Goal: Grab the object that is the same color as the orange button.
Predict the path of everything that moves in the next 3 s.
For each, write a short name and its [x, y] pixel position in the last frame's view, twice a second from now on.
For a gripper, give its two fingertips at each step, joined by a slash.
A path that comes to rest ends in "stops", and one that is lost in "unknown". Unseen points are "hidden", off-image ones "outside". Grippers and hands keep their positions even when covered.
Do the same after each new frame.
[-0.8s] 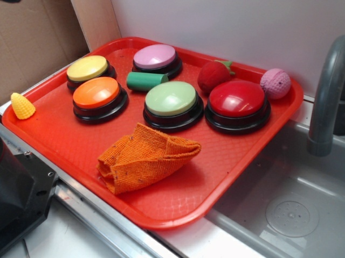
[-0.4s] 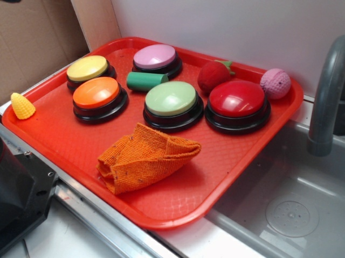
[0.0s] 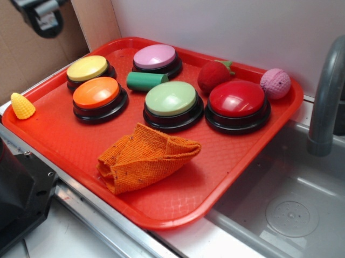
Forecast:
orange folded cloth: [145, 159] [145, 159] [145, 159] [145, 161] [144, 156] [137, 141] [98, 87]
robot's right gripper: [45, 19]/[62, 36] [138, 78]/[141, 106] [173, 121]/[169, 155] [184, 149]/[181, 183] [179, 153]/[179, 172] [162, 133]/[164, 143] [111, 69]/[116, 76]

